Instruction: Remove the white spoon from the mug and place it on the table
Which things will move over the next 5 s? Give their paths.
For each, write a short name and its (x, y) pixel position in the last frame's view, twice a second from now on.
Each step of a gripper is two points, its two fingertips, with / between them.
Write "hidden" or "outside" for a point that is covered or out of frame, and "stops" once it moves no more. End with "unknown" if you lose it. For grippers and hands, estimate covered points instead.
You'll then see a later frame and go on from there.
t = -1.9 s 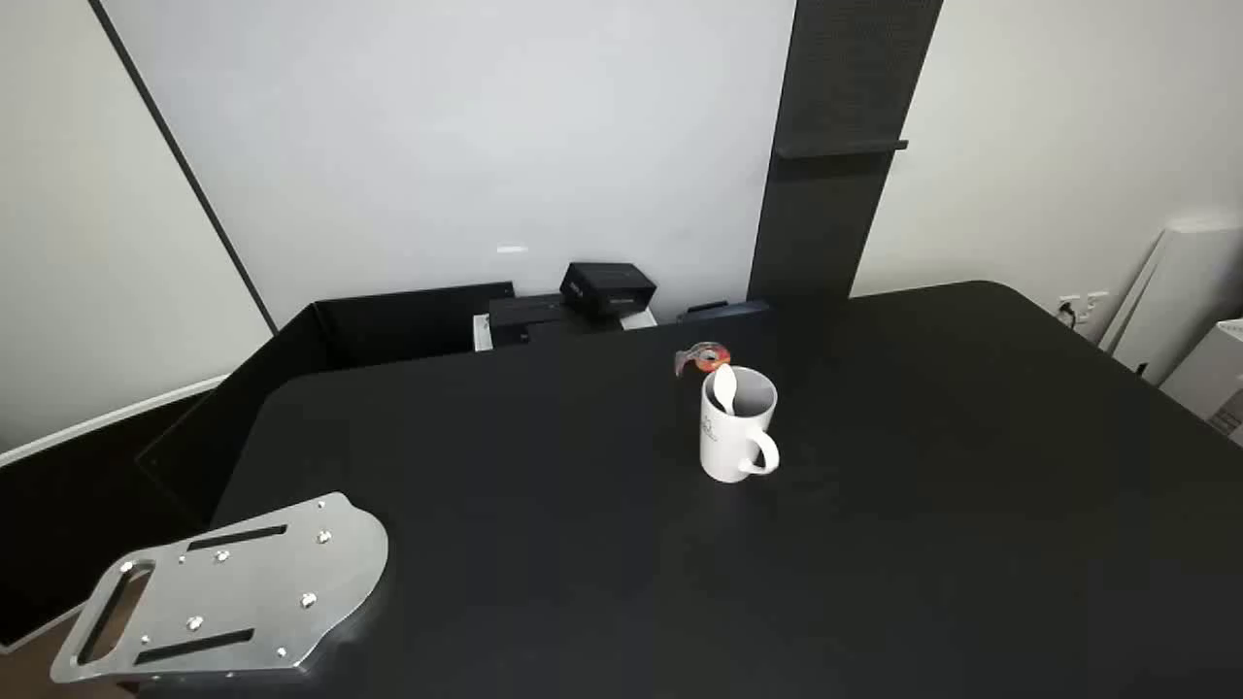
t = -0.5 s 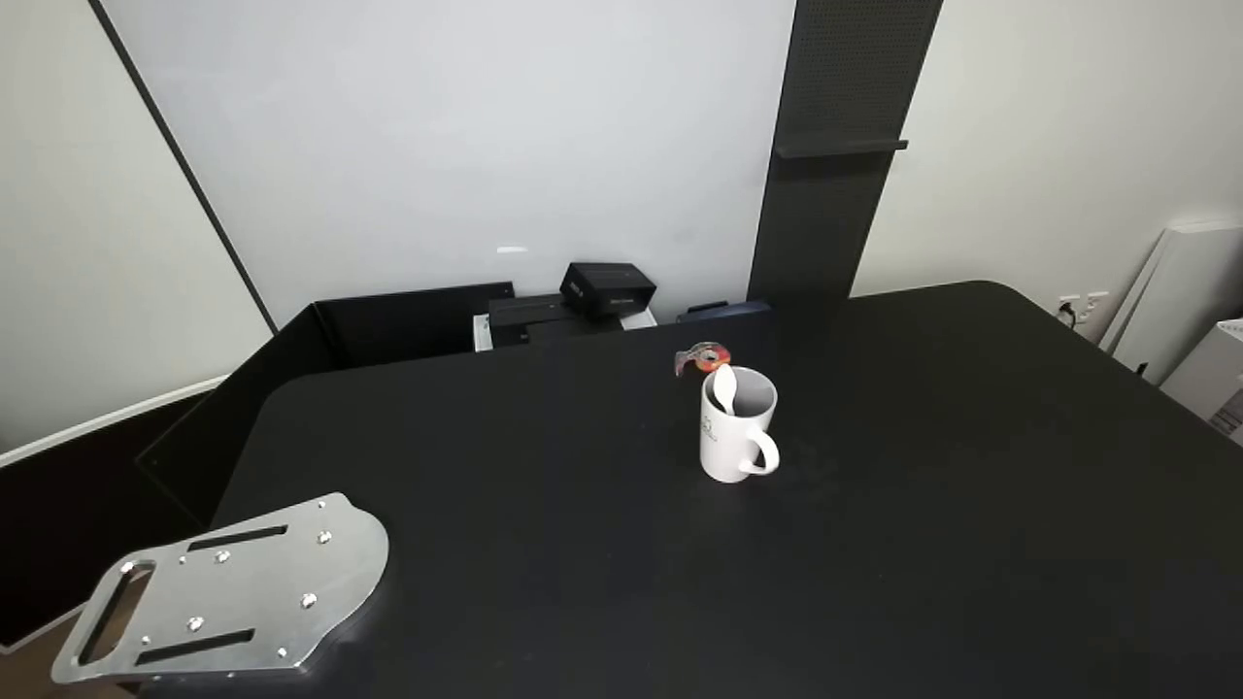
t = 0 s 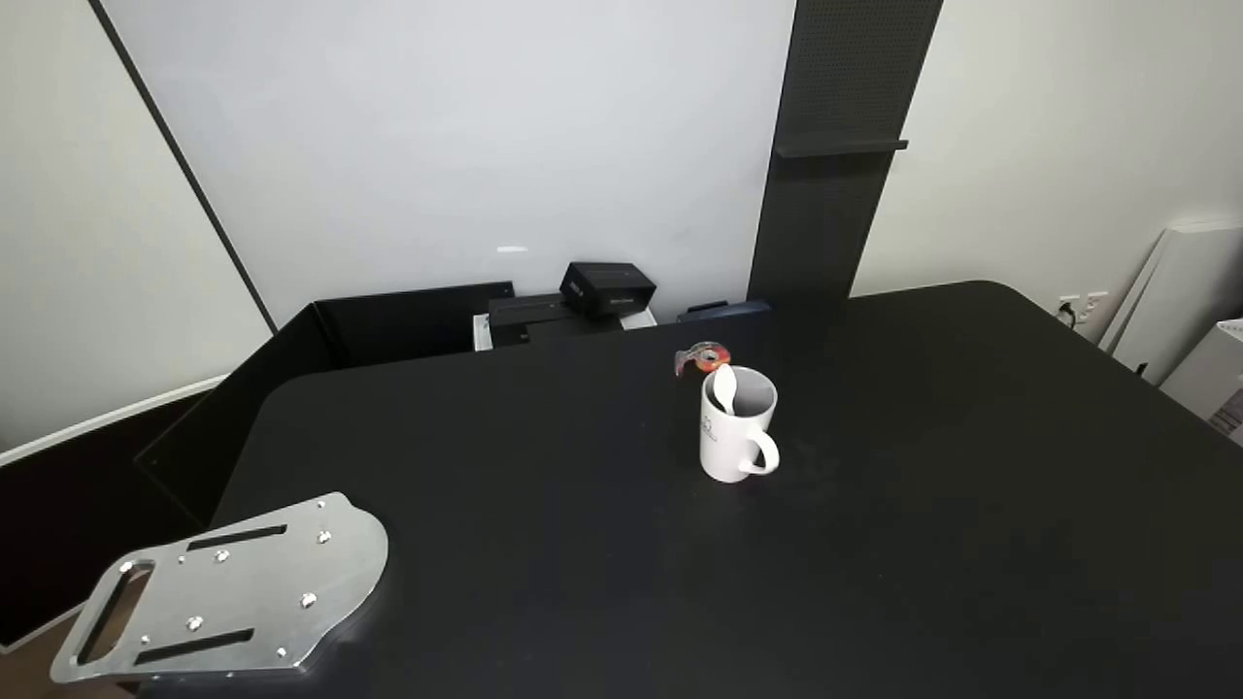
gripper: outside (1117, 145)/(1088, 158) (980, 172)/(984, 190) (898, 194)/(932, 218) (830, 198)/(890, 221) (817, 222)/(901, 237) (817, 222)/(901, 237) (817, 239)/(901, 254) (784, 275)/(863, 289) (760, 284)/(834, 300) (732, 293)/(800, 313)

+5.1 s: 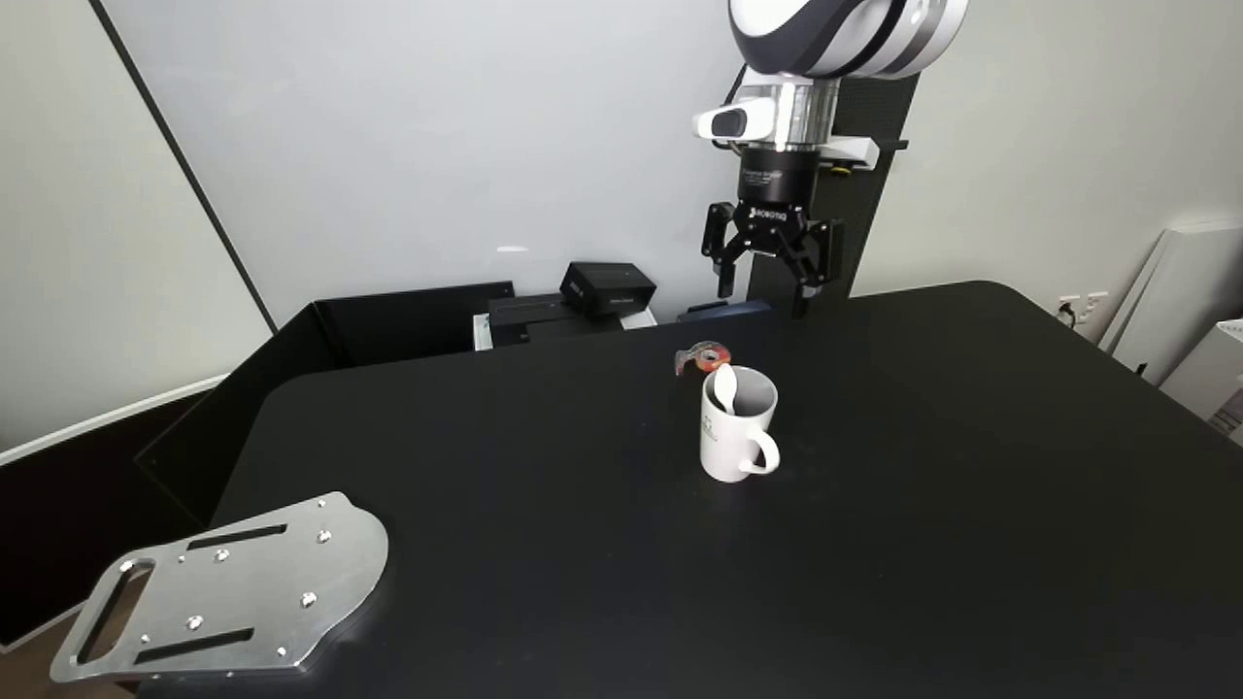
white plastic spoon: (732, 410) (732, 410) (732, 410) (732, 410) (732, 410) (734, 401) (736, 386) (738, 372) (748, 338) (787, 315) (853, 322)
gripper: (729, 296)/(796, 316) (709, 320)/(770, 343) (701, 338)/(758, 364) (703, 344)/(758, 370) (707, 356)/(751, 377) (721, 366)/(736, 374) (726, 356)/(729, 357) (725, 323)/(728, 324) (736, 285)/(738, 286) (770, 258)/(773, 259) (833, 268)/(836, 268)

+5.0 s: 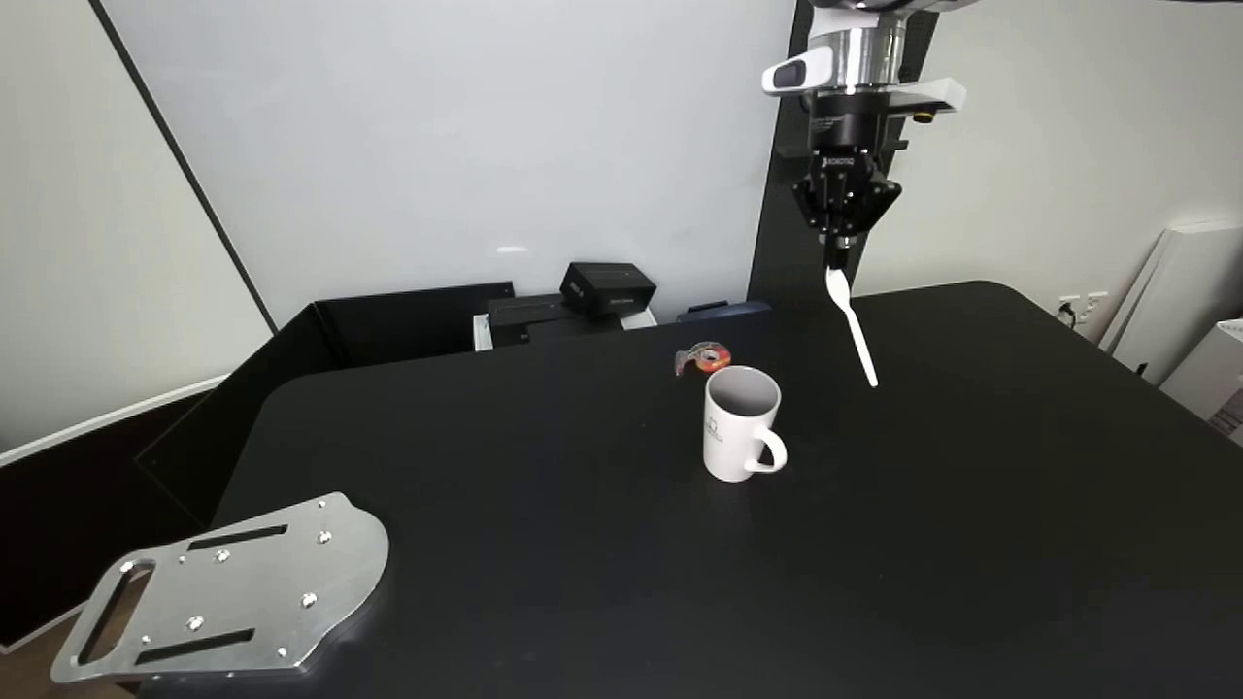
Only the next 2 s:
white plastic spoon: (853, 322) (896, 360) (915, 402) (920, 435) (934, 460)
gripper: (833, 268)/(836, 268) (882, 308)/(884, 308) (899, 352)/(901, 353) (898, 379)/(906, 381) (860, 325)/(896, 337)

